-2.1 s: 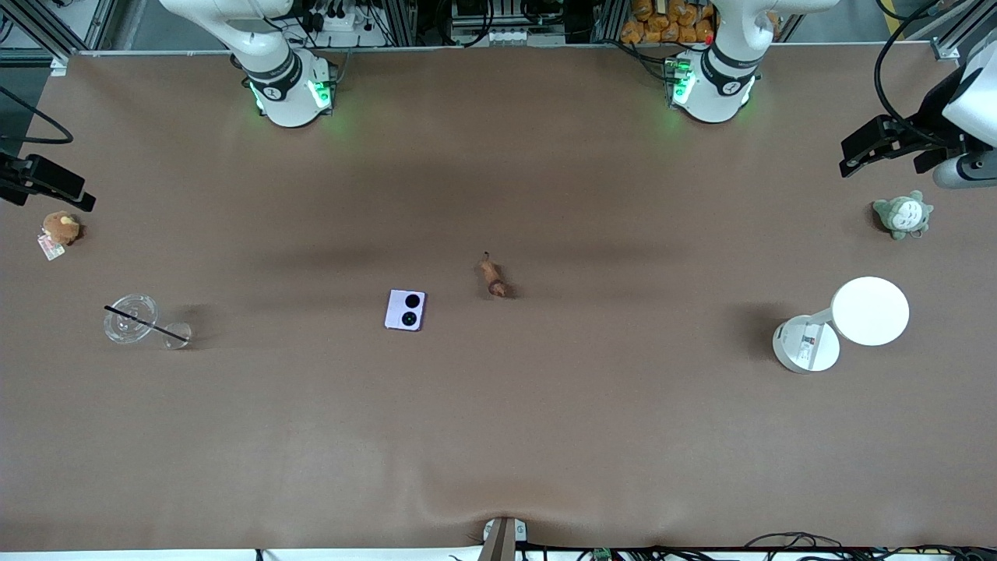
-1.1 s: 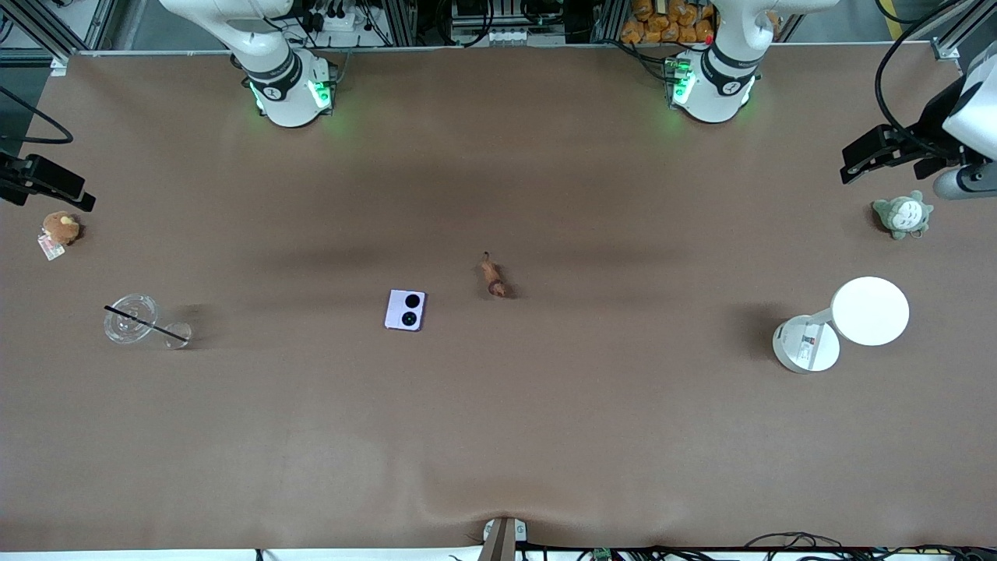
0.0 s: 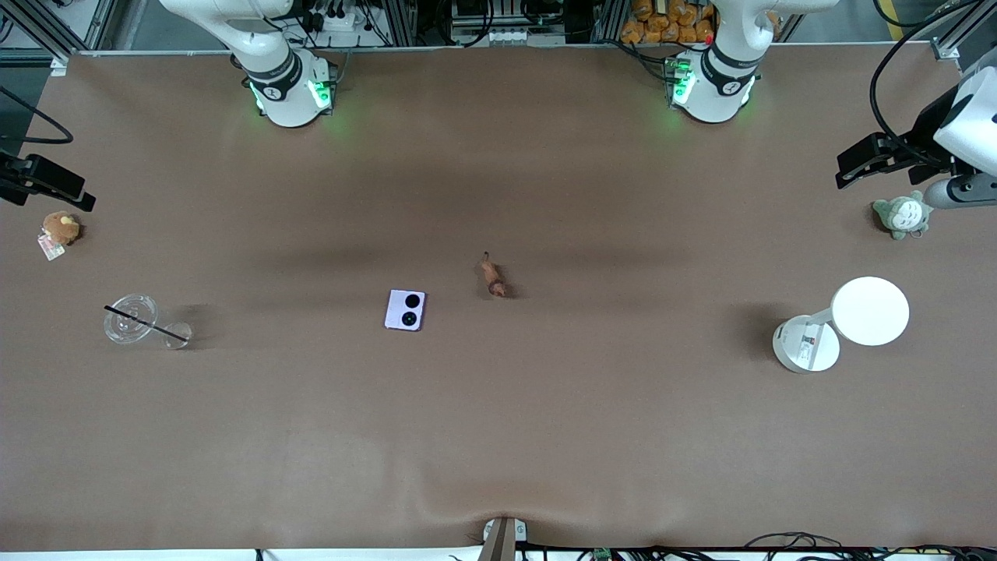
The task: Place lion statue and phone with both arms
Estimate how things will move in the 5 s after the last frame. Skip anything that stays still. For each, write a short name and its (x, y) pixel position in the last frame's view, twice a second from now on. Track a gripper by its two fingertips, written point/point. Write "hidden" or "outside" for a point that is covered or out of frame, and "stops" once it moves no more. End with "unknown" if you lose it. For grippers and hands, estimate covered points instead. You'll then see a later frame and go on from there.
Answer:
robot's left gripper: (842, 185)/(909, 179) (845, 185)/(912, 179) (844, 185)/(912, 179) (818, 199)/(883, 196) (786, 202)/(851, 203) (771, 216)/(836, 218) (760, 218)/(824, 217) (710, 220)/(772, 222) (631, 229)/(690, 230) (569, 242)/(625, 240) (516, 248)/(569, 246)

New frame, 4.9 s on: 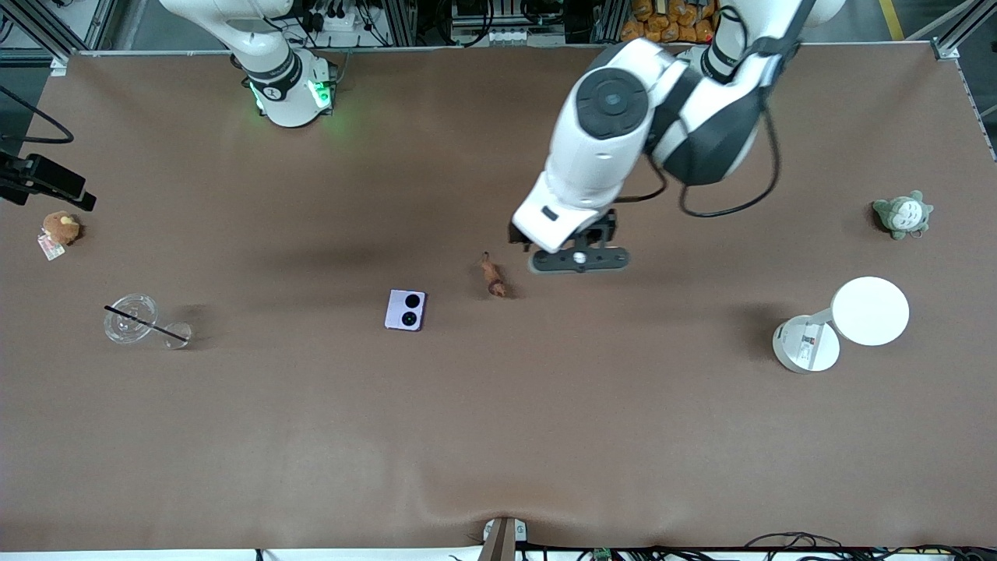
robot's left gripper: (526, 248)/(580, 246) (471, 250)/(519, 246) (474, 276)/(516, 267) (475, 293)/(510, 285) (480, 286)/(496, 283) (497, 311)/(513, 309) (566, 351)/(585, 349) (646, 362)/(666, 362) (724, 353)/(744, 356) (740, 345)/(758, 349) (743, 349)/(760, 353)
robot's right gripper: (25, 196)/(88, 202) (21, 196)/(84, 202) (9, 194)/(73, 201) (9, 194)/(73, 201) (9, 194)/(73, 201) (10, 194)/(74, 200) (10, 194)/(74, 200) (13, 195)/(76, 201) (32, 203)/(95, 207) (83, 237)/(141, 237) (190, 303)/(240, 299)

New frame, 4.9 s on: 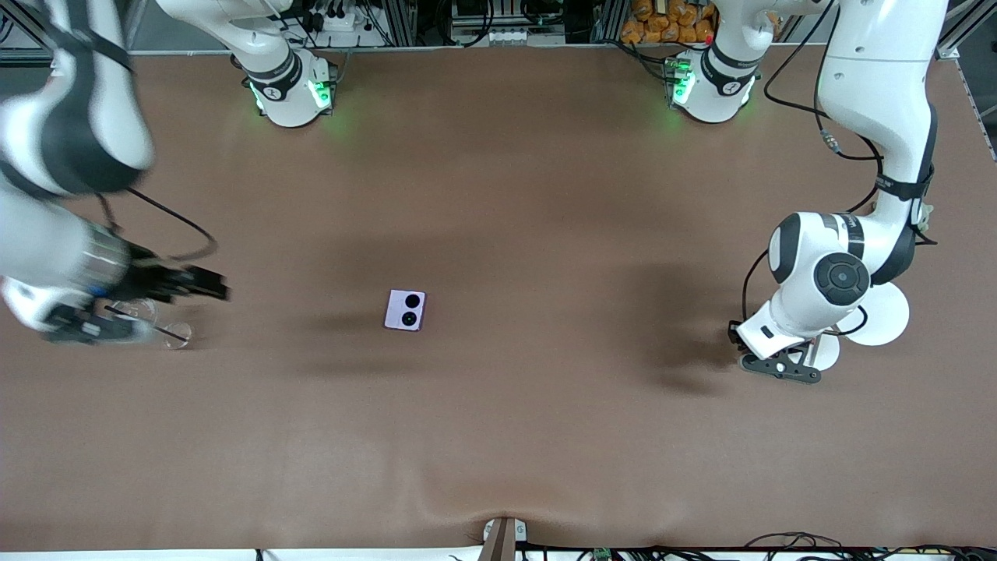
brown lion statue: hidden hidden (749, 352) (738, 351) (728, 347) stops
lavender flip phone: (405, 310) (405, 310) (405, 310) (405, 310) (405, 310) (404, 310) (401, 310) (353, 325) (269, 345) (221, 350) (217, 349)
robot's left gripper: (741, 348)/(758, 351) (740, 355)/(757, 358) (740, 356)/(756, 357) (729, 355)/(744, 357) (719, 354)/(734, 355) (712, 352)/(749, 357) (720, 334)/(766, 342) (750, 287)/(808, 294) (807, 253)/(874, 258) (847, 191)/(919, 192) (836, 166)/(907, 166)
robot's right gripper: (169, 293)/(220, 290) (281, 320)/(327, 325) (343, 316)/(386, 316) (372, 315)/(413, 311) (376, 312)/(416, 310) (381, 310)/(420, 309) (382, 308)/(417, 307) (368, 315)/(402, 316) (235, 341)/(271, 345) (201, 348)/(237, 351) (197, 347)/(231, 349)

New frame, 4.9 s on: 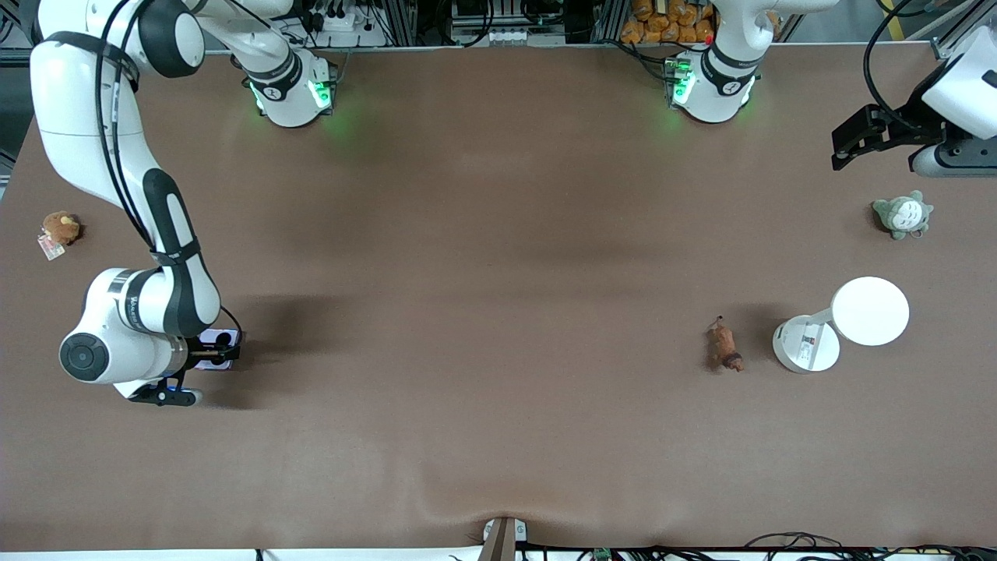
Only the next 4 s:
robot's right gripper: (197, 346)/(232, 349) (192, 349)/(232, 352) (174, 367)/(217, 370) (108, 364)/(161, 367) (55, 262)/(115, 262) (68, 205)/(122, 208) (52, 196)/(111, 200) (44, 188)/(105, 192) (44, 188)/(104, 192)

